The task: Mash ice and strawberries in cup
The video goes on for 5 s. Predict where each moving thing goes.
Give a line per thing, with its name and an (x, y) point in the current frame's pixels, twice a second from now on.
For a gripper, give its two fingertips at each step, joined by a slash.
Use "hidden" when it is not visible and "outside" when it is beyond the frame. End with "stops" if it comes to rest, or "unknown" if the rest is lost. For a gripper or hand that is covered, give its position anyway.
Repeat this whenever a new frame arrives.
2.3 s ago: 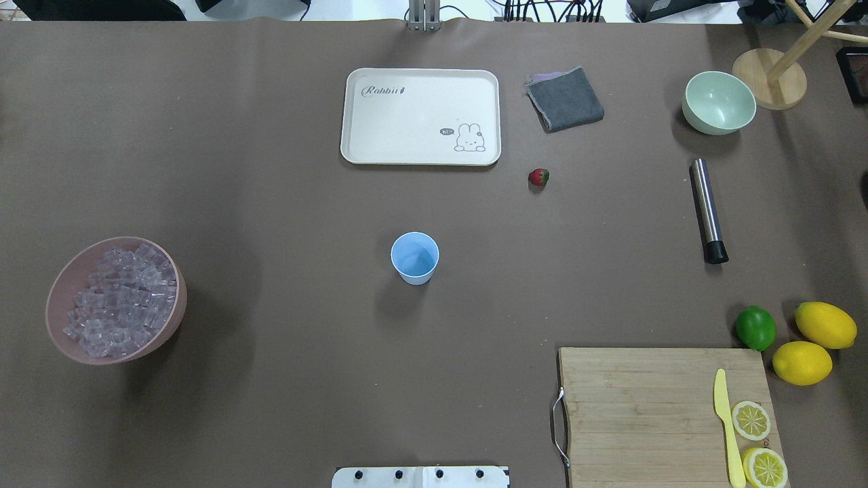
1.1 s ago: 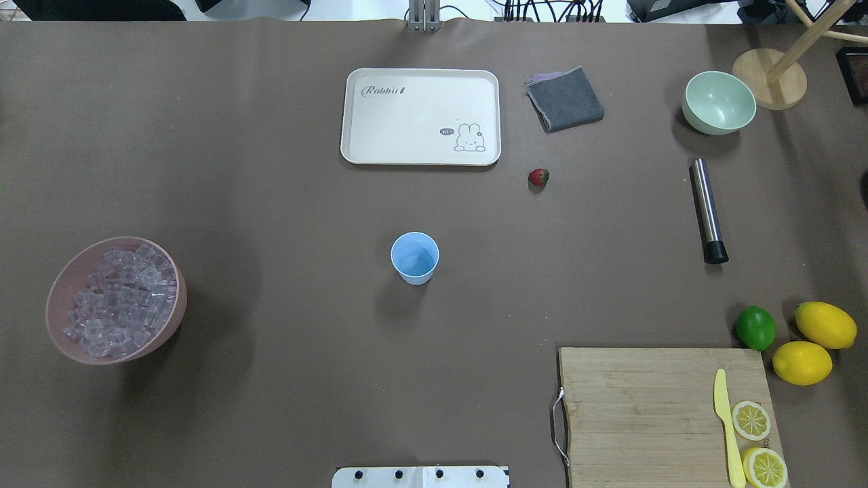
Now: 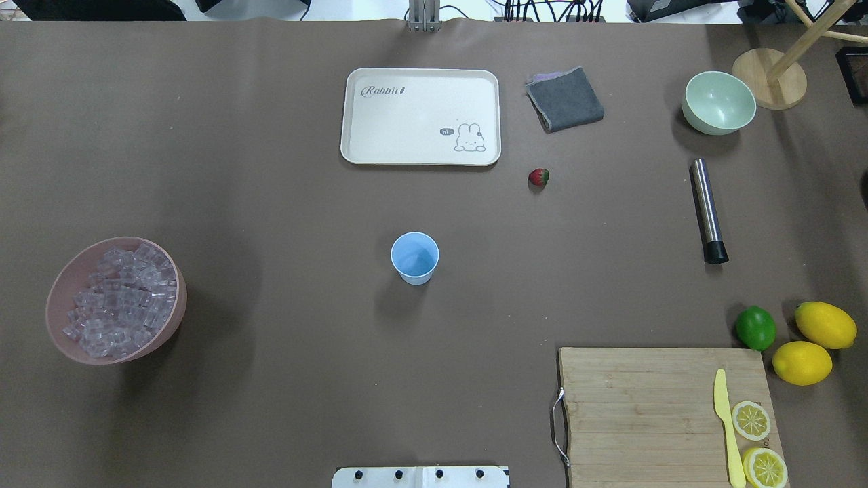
robot's left gripper: outside outside outside outside outside outside/(40, 171) (66, 210)/(114, 231) (118, 248)/(161, 272) (132, 252)/(168, 275) (143, 249)/(177, 273) (139, 253)/(172, 279)

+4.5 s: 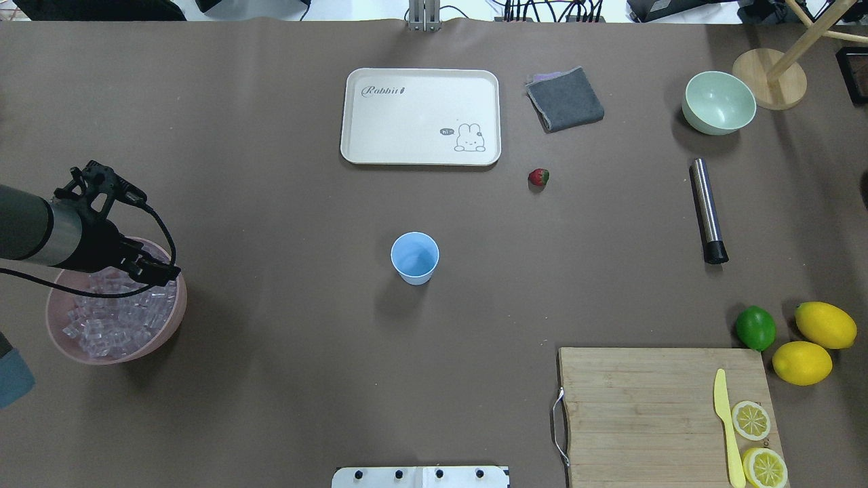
robot's left gripper: (142, 249)/(177, 273) (139, 254)/(172, 279) (129, 257)/(161, 284) (131, 258)/(164, 285) (136, 258)/(169, 285) (138, 253)/(171, 280) (132, 250)/(167, 280) (130, 250)/(166, 279) (133, 255)/(169, 284) (138, 260)/(171, 289) (143, 268)/(167, 289)

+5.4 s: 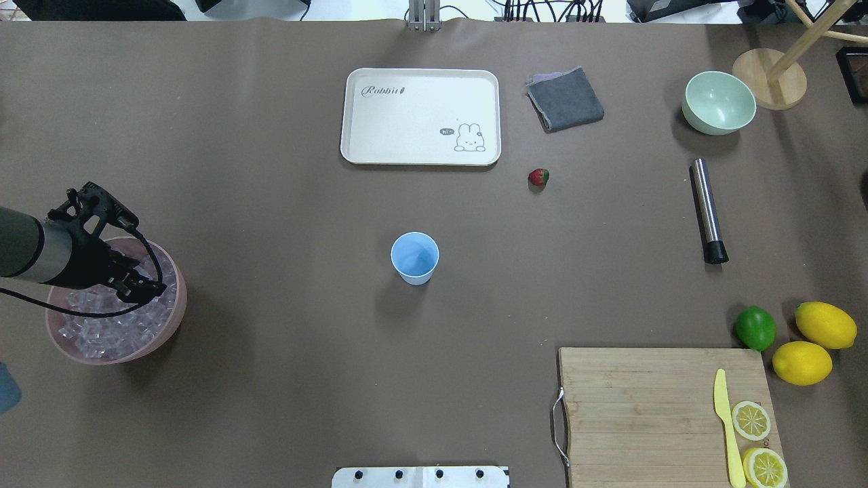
robot's left gripper: (139, 268)/(163, 289) (130, 257)/(154, 278) (107, 244)/(131, 263) (114, 244)/(120, 248) (112, 245)/(118, 249) (98, 250)/(123, 272) (106, 273)/(130, 296) (108, 278)/(133, 300) (112, 277)/(137, 300) (122, 276)/(147, 299) (126, 275)/(150, 298)

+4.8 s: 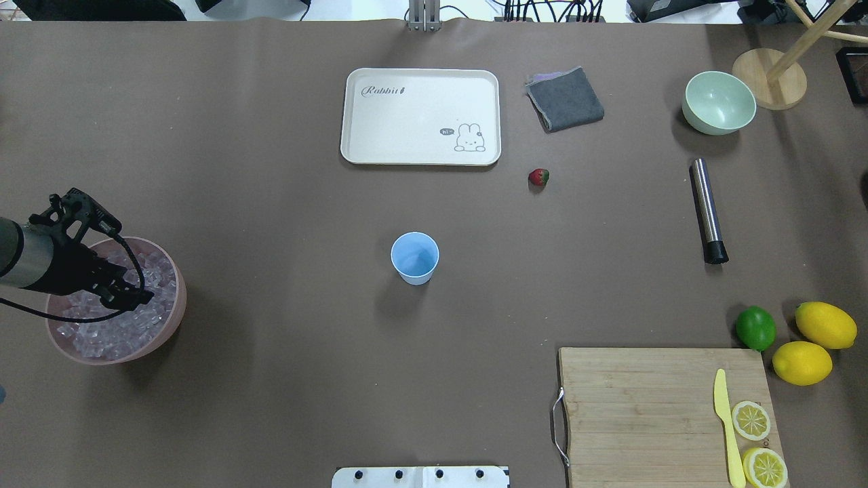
clear ice cube: (141, 297) (141, 297) (141, 297) (140, 295) (140, 294) (140, 294) (139, 294) (133, 290) (137, 262) (211, 220) (347, 249)
robot's left gripper: (125, 275)/(150, 298) (124, 276)/(149, 298) (119, 275)/(144, 298) (124, 278)/(143, 294) (129, 280)/(143, 294) (128, 281)/(145, 297) (132, 285)/(142, 294) (129, 282)/(138, 291) (124, 254)/(134, 264) (207, 206)/(217, 214) (343, 230)/(355, 236)

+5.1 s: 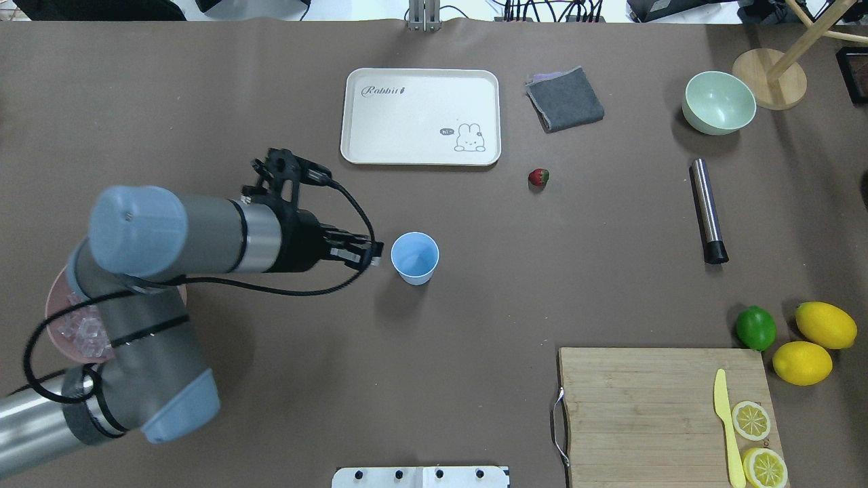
clear ice cube: (376, 256) (418, 255) (417, 247) (422, 256) (422, 262) stops
robot's left gripper: (370, 242)/(382, 248) (409, 244)/(422, 250) (407, 232)/(420, 237) (407, 231)/(431, 241) (359, 213)/(404, 230) (214, 203)/(258, 222) (117, 224)/(156, 254) (79, 248)/(109, 290) (81, 265)/(104, 309) (74, 289)/(94, 333) (77, 299)/(95, 341)

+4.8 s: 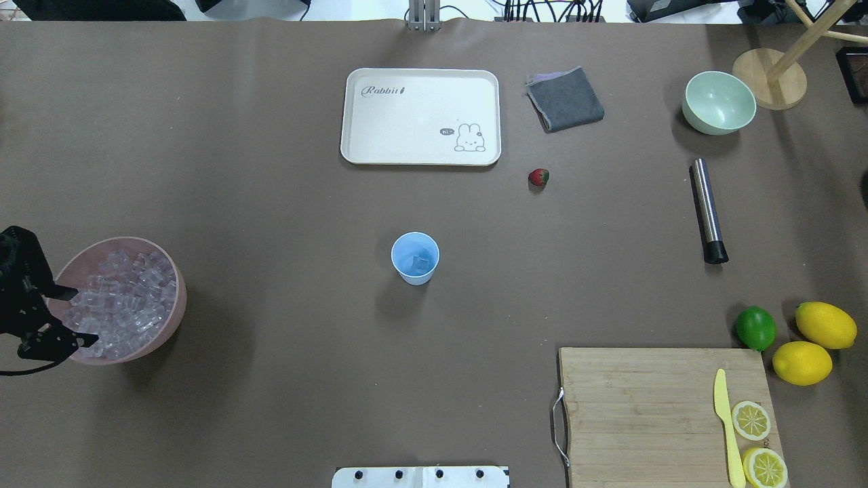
second clear ice cube: (88, 328) (88, 328) (88, 328) (88, 328) (90, 325) (93, 322) (95, 319) (126, 274) (214, 212) (348, 225) (404, 245)
robot's left gripper: (75, 296)/(94, 340) (80, 303)/(96, 340) (80, 305)/(96, 341) (87, 310)/(102, 346) (92, 315)/(104, 345) (94, 323)/(99, 335) (94, 321)/(99, 333) (115, 278)/(120, 290) (216, 212)/(224, 221) (357, 234)/(369, 241) (404, 253)/(416, 261)

